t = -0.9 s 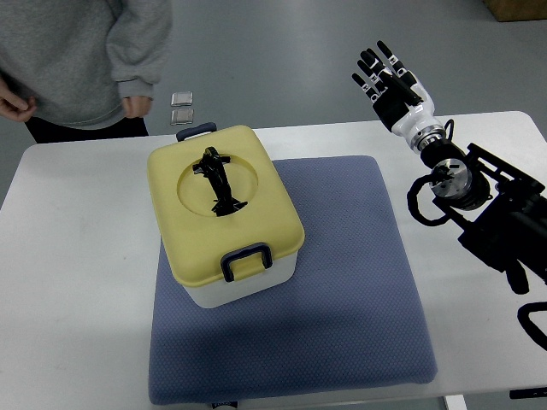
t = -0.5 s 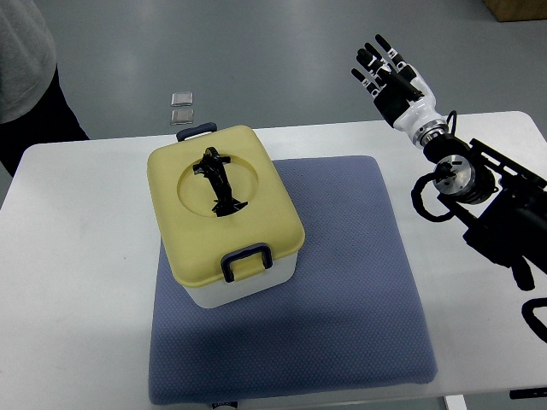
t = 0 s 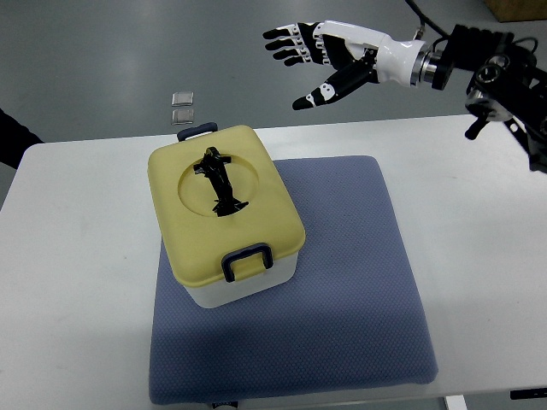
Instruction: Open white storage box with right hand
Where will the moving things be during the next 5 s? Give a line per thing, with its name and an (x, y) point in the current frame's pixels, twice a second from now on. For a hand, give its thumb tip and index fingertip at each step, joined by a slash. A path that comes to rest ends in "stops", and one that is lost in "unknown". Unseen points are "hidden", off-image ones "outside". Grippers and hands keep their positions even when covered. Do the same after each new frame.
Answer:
yellow lid with black handle: (224, 202) (224, 202) (224, 202) (224, 202) (220, 204) (210, 203) (271, 168) (368, 147) (444, 190) (370, 219) (369, 236)
white and black robot hand: (295, 106)/(264, 35) (298, 170)/(240, 125) (265, 174)/(200, 126) (236, 180)/(166, 129) (228, 175)/(175, 150) (225, 169)/(187, 163) (278, 126)/(246, 122) (377, 103)/(349, 101) (452, 157)/(426, 154) (361, 187)/(337, 186) (356, 211)/(313, 189)

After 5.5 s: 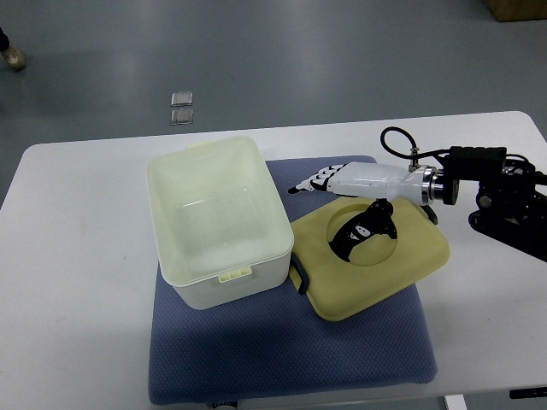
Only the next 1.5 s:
white and black robot hand: (351, 236)/(290, 191) (368, 159)/(336, 128) (385, 82)/(383, 65) (396, 35)/(411, 26)

